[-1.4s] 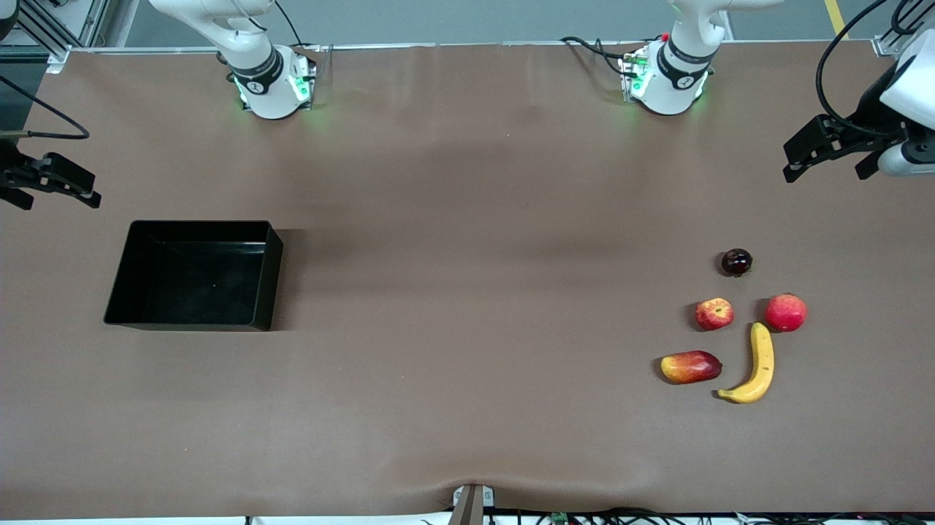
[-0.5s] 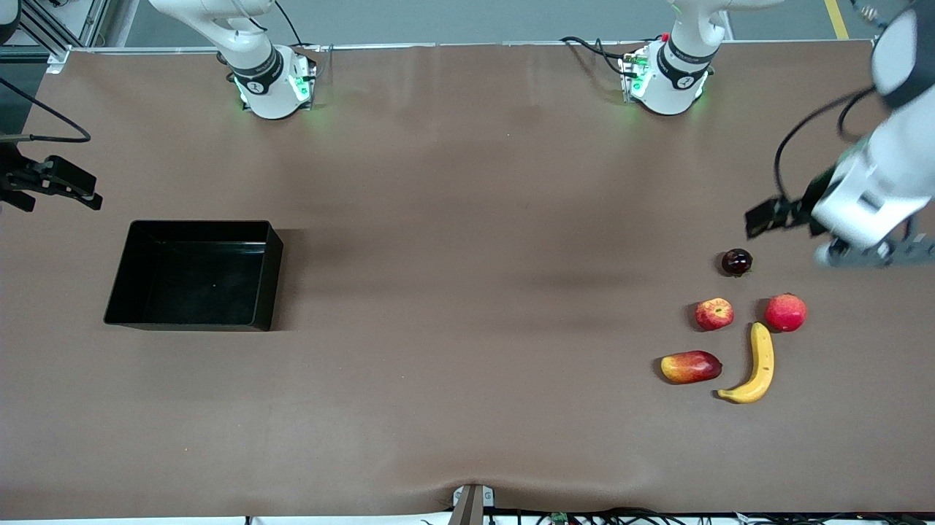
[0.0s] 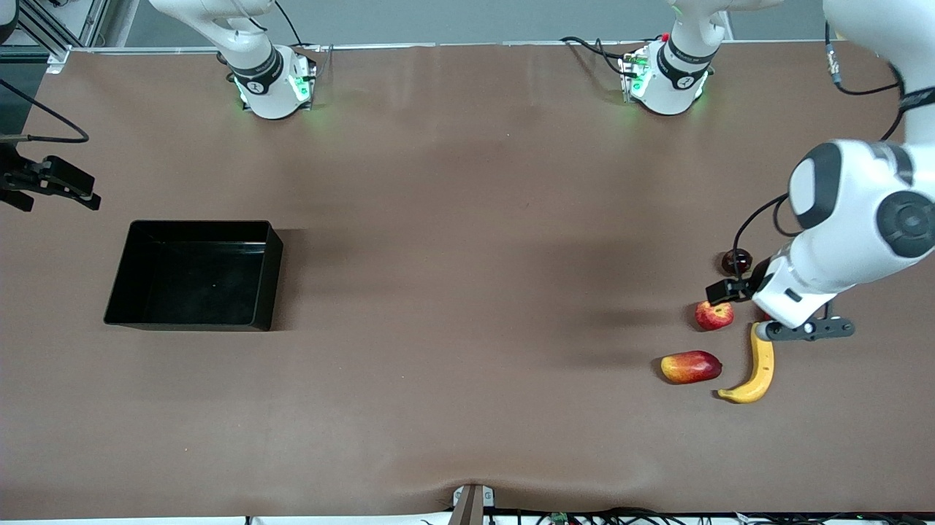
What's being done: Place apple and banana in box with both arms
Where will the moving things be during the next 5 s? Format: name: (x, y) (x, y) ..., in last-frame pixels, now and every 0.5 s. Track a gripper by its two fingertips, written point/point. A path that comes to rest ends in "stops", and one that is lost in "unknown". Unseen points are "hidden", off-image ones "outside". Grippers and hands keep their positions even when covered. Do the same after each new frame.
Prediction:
black box: (194, 276) (194, 276) (194, 276) (194, 276) (194, 276) (193, 272) (191, 264) (225, 265) (338, 275) (439, 276) (474, 278)
red-yellow apple: (714, 314) (714, 314) (714, 314) (715, 314) (723, 326) (734, 331) (740, 326) (741, 316) (749, 311) (749, 309) (744, 305)
robot's left gripper: (712, 303)/(760, 300) (715, 323)/(758, 318) (704, 318)/(744, 313) (701, 317)/(728, 314) (708, 330)/(736, 327) (720, 334)/(749, 330) (726, 332)/(757, 327) (725, 321)/(758, 314) (734, 315)/(767, 308) (735, 314)/(769, 306) (730, 308)/(763, 300)
robot's right gripper: (34, 206)/(96, 204) (37, 219)/(97, 219) (32, 272)/(86, 269) (66, 295)/(111, 288) (90, 287)/(125, 283) (118, 289)/(124, 288) (110, 284)/(113, 283) (146, 290)/(148, 289) (258, 289)/(261, 289) (359, 285)/(362, 285) (403, 287)/(406, 287)

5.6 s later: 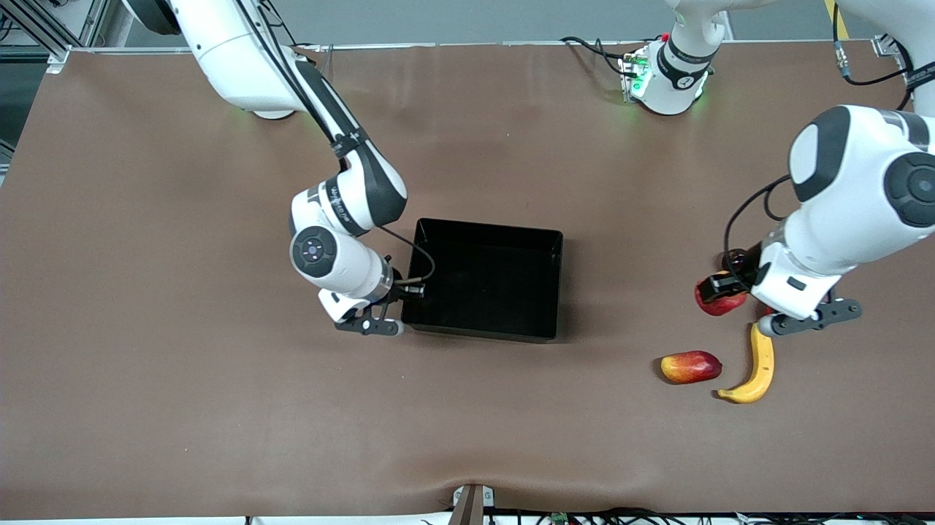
red-yellow apple: (720, 295) (618, 277) hidden hidden hidden hidden (520, 273) stops
robot's left gripper: (703, 299)/(736, 291) (606, 280)/(636, 271) (518, 267)/(549, 264) (505, 270)/(533, 267) (505, 272)/(532, 268) (504, 297)/(547, 290) (638, 347)/(684, 340) (740, 369)/(785, 375) (737, 378)/(780, 385) (751, 384)/(771, 388) (771, 397)/(790, 401)
robot's right gripper: (399, 298)/(422, 300) (338, 323)/(383, 326) (232, 325)/(279, 333) (137, 291)/(185, 296) (30, 228)/(86, 231) (3, 166)/(67, 169) (16, 181)/(83, 182) (20, 194)/(88, 189) (25, 199)/(92, 193) stops

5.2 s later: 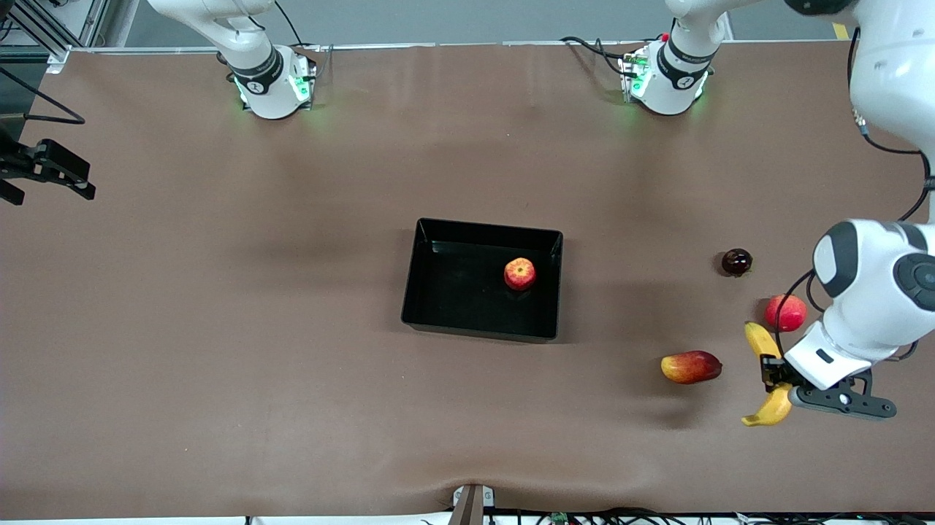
yellow banana: (773, 376) (684, 333) (560, 292) (490, 265) (475, 270) (470, 278) stops
robot's left gripper: (770, 389)/(789, 393) (690, 346)/(709, 345) (553, 297)/(571, 293) (492, 270)/(508, 265) (472, 276)/(485, 267) (472, 280)/(484, 271) (471, 285)/(489, 272) (505, 310)/(544, 287) (617, 289)/(666, 261) (689, 256)/(747, 236) (765, 214)/(830, 208)

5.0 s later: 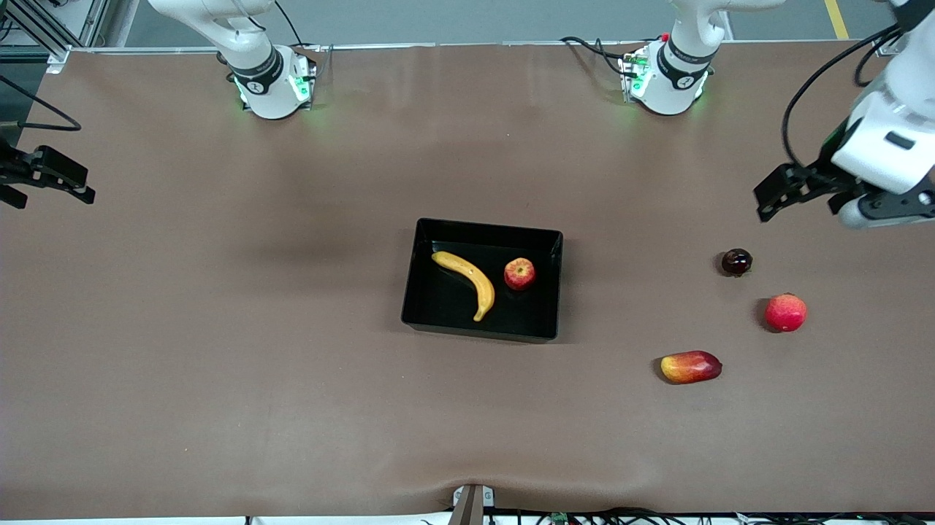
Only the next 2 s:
robot's left gripper: (762, 218)/(827, 211) (782, 190)/(849, 188) (775, 189)/(841, 187) stops

